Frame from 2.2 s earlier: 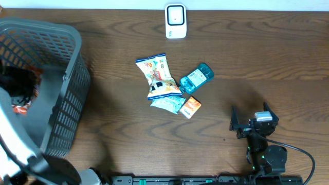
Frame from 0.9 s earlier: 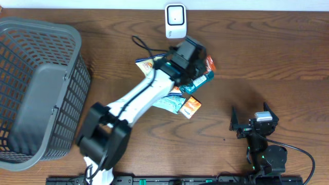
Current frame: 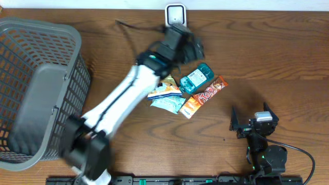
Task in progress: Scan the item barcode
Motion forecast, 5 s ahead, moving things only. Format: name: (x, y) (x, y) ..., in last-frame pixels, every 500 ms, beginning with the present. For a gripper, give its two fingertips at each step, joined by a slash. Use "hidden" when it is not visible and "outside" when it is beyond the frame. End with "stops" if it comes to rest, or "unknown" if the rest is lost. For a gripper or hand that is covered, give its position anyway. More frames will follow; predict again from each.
robot's left gripper: (180, 56)/(203, 48) (96, 10)/(139, 14) (70, 28)/(119, 33) (35, 50)/(88, 56) (24, 114)/(82, 133) outside outside outside outside outside outside
robot's right gripper: (233, 106)/(262, 103) (233, 106)/(262, 103) (233, 106)/(262, 103) (233, 106)/(262, 103) (233, 106)/(262, 103) (233, 106)/(262, 103) (233, 106)/(262, 103) (234, 105)/(260, 105) (228, 106)/(249, 105) (219, 111)/(236, 109) (216, 113)/(233, 110)

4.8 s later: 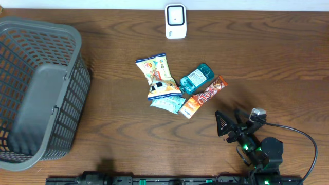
red candy bar: (210, 90) (210, 90) (210, 90) (210, 90) (210, 90) (209, 90) (206, 90) (204, 93) (204, 94) hidden hidden
small orange and white packet: (190, 107) (190, 107) (190, 107) (190, 107) (190, 107) (190, 107) (190, 108) (188, 110) (190, 107) (195, 97) (196, 101)
robot's left gripper: outside (29, 135)/(85, 142) (49, 110)/(93, 115) (49, 109)/(92, 113) (50, 108)/(92, 112) (50, 108)/(92, 112) (50, 108)/(93, 112) (51, 108)/(93, 112) (51, 108)/(93, 112) (59, 108)/(101, 117) (88, 98)/(118, 106)
robot's right gripper: (217, 112)/(234, 110) (214, 115)/(232, 109) (218, 98)/(240, 94) (191, 107)/(206, 107) (192, 103)/(205, 108) (193, 97)/(208, 104) (181, 104)/(196, 96) (185, 109)/(193, 104) (192, 106)/(192, 106) (201, 94)/(201, 94) (206, 91)/(206, 91)

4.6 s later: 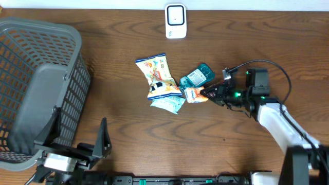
small orange and white packet: (196, 95) (196, 102) (196, 110) (196, 117) (193, 119) (191, 117) (191, 98) (196, 56) (188, 18) (179, 15) (182, 18)
robot's left gripper: (62, 107)/(104, 117) (92, 99)/(120, 105) (99, 102)/(124, 106) (107, 106)/(130, 110) stops
robot's right gripper: (202, 92)/(202, 92) (206, 93)/(206, 93) (206, 109)/(206, 109) (200, 119)/(200, 119) (198, 120)/(198, 120) (197, 121)/(197, 121) (196, 98)/(196, 98) (203, 52)/(203, 52) (195, 18)/(195, 18) (182, 4)/(182, 4) (179, 12)/(179, 12)

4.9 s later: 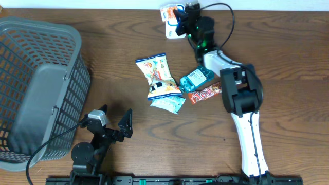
small orange and white packet: (171, 12) (223, 40) (276, 69) (328, 97) stops
robot's right gripper: (176, 10)/(176, 10) (237, 11)/(237, 11) outside outside (256, 50)/(277, 65) (216, 85)/(237, 97) (199, 87)/(221, 97) (192, 84)/(210, 89) (188, 93)/(206, 92) (187, 96)/(203, 90) (193, 97)/(202, 92)

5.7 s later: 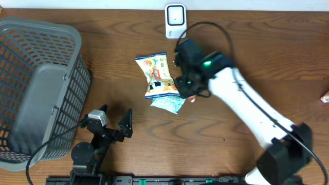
red candy bar: (198, 88) (179, 94) (166, 101) (178, 115) (181, 122) (181, 125) (180, 127) (179, 130) (180, 120) (182, 108) (182, 109)
robot's right gripper: (186, 90)/(186, 90) (171, 94)/(171, 94) (166, 100)/(166, 100) (195, 93)/(199, 93) (202, 93)/(215, 94) (175, 112)/(186, 105) (177, 127)/(185, 121) (175, 128)/(175, 127) (179, 111)/(179, 111) (181, 105)/(181, 105) (181, 104)/(181, 104)

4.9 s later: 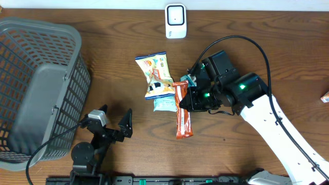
red candy bar: (182, 109) (182, 105) (180, 99) (185, 67) (181, 31) (172, 4) (170, 7) (176, 4) (226, 10) hidden hidden
robot's right gripper: (181, 105)/(181, 105) (179, 96)/(179, 96) (178, 95)/(178, 95) (183, 61)/(183, 61) (176, 22)/(176, 22) (168, 1)/(168, 1) (164, 3)/(164, 3) (173, 1)/(173, 1) (223, 6)/(223, 6) (295, 55)/(295, 55) outside

